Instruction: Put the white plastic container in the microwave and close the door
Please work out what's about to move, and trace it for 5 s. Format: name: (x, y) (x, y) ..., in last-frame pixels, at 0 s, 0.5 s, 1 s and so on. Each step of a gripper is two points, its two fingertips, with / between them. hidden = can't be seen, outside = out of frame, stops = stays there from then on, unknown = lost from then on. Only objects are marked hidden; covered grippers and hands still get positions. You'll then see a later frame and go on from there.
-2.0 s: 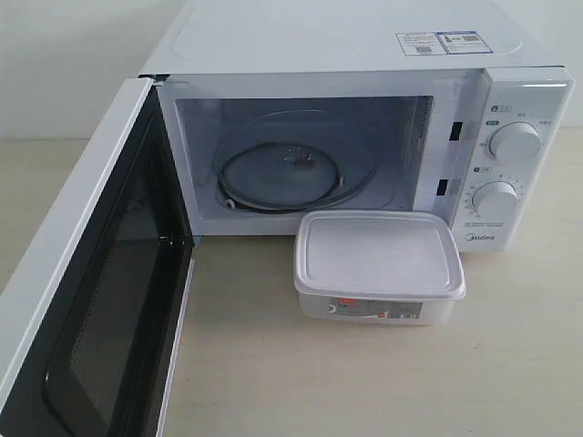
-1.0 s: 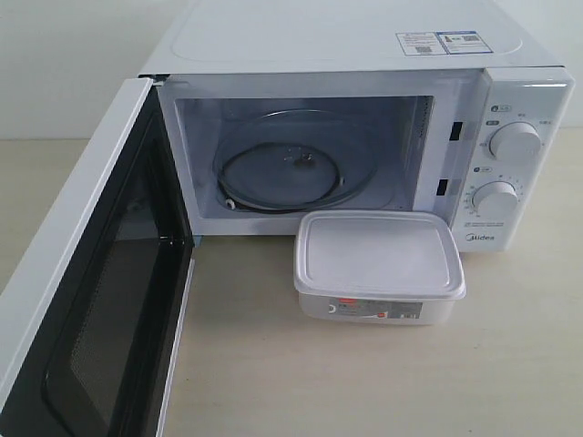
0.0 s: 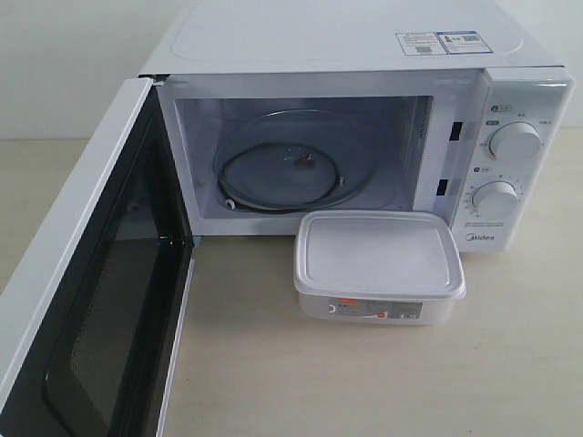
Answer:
white plastic container: (378, 268) (378, 268) (378, 268) (378, 268) (372, 268) (343, 272) (323, 276) (315, 280) stops
robot's right gripper: outside outside (549, 232)/(550, 232) (480, 248)/(480, 248) (484, 252)/(484, 252) (454, 274)/(454, 274) (394, 302)/(394, 302) (405, 280)/(405, 280) (391, 289)/(402, 295) (386, 265)/(411, 289) (368, 270)/(391, 297)

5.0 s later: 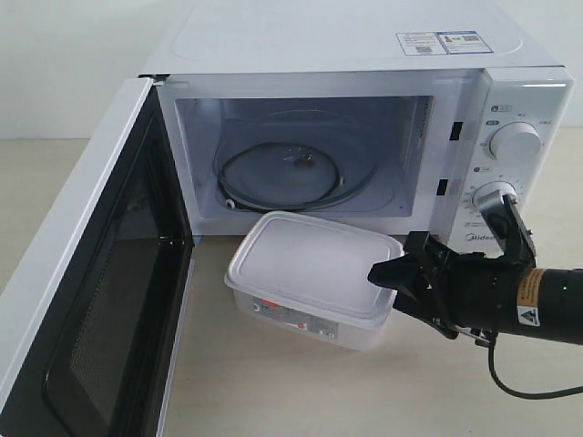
white plastic container: (314, 280) (308, 279) (292, 288) (304, 258) (318, 211) (298, 175) (289, 158) (291, 154) (291, 160) stops
robot's right gripper: (368, 270)/(391, 297) (375, 276)/(386, 289) (372, 278)/(377, 283) (387, 257)/(392, 262) (393, 228)/(396, 235) (363, 196)/(367, 204) (326, 171)/(329, 178) (336, 158)/(340, 166) (332, 161)/(335, 168) (327, 150)/(339, 179) (333, 150)/(333, 150)

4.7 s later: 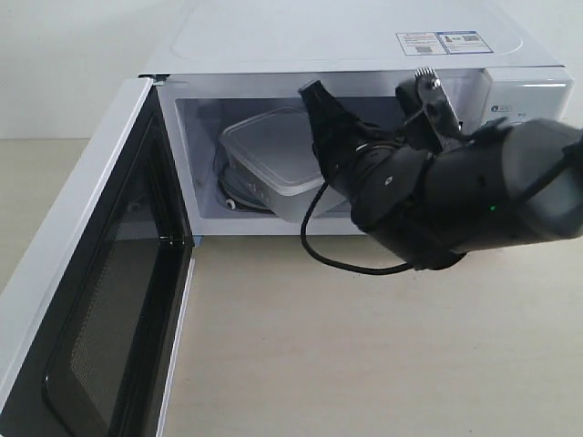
white plastic container: (292, 163) (292, 163) (292, 162) (302, 154) (313, 144) stops
robot's right gripper: (330, 139)/(336, 149) (286, 186)/(286, 186) (272, 212)/(272, 212) (307, 174)/(308, 174) (303, 205)/(303, 205) (374, 166)/(375, 166) (386, 157)/(387, 157) outside outside outside outside

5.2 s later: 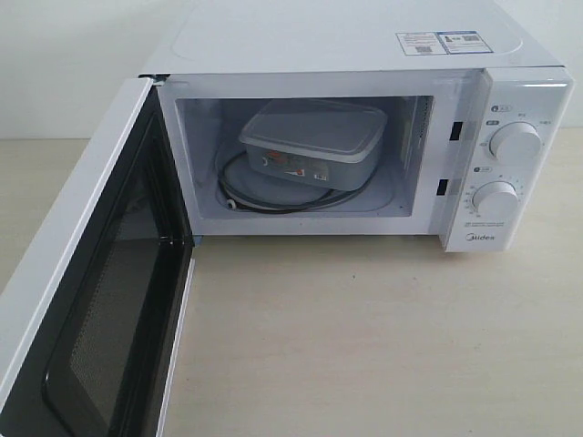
white microwave door: (102, 296) (102, 296) (102, 296) (102, 296) (102, 296) (106, 297) (112, 298) (118, 299) (187, 296) (249, 279) (310, 234)
robot's left gripper: outside outside outside outside outside outside outside (58, 290)/(60, 292) (146, 247)/(148, 249) (197, 233)/(198, 235) (272, 166)/(273, 167)

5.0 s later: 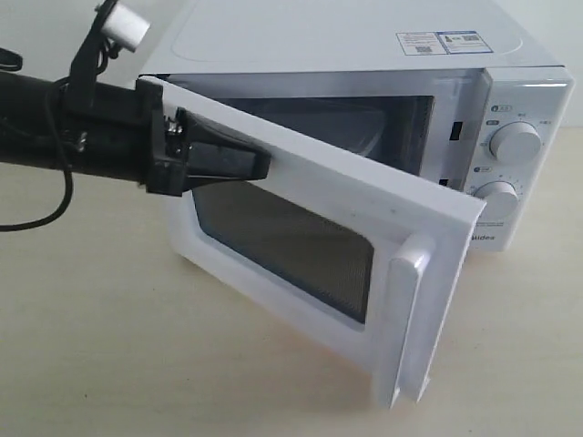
white microwave door: (310, 234) (321, 194) (312, 177) (312, 177) (312, 177) (312, 177) (310, 171) (308, 165) stops
robot's left gripper: (272, 166)/(273, 167) (248, 161)/(249, 162) (108, 141)/(111, 143) (92, 164)/(95, 166) (106, 157)/(109, 159) (106, 157)/(109, 159) (106, 157)/(109, 159) (106, 155)/(109, 156) stops
robot's right gripper: outside outside outside (484, 50)/(484, 50) (372, 118)/(372, 118) (393, 131)/(393, 131) (401, 116)/(402, 116) (404, 112)/(404, 112) (375, 102)/(375, 102) (410, 119)/(410, 119) (411, 120)/(411, 120)

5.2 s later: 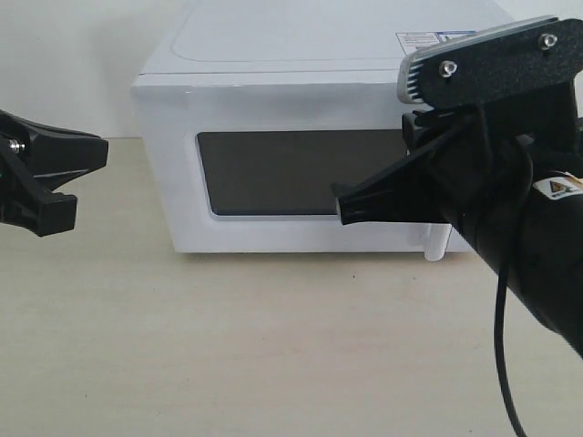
robot's right gripper: (411, 120)/(411, 120) (410, 120)/(410, 120) (407, 122)/(407, 122) (415, 109)/(416, 108) (502, 37)/(502, 37) outside outside outside outside outside outside

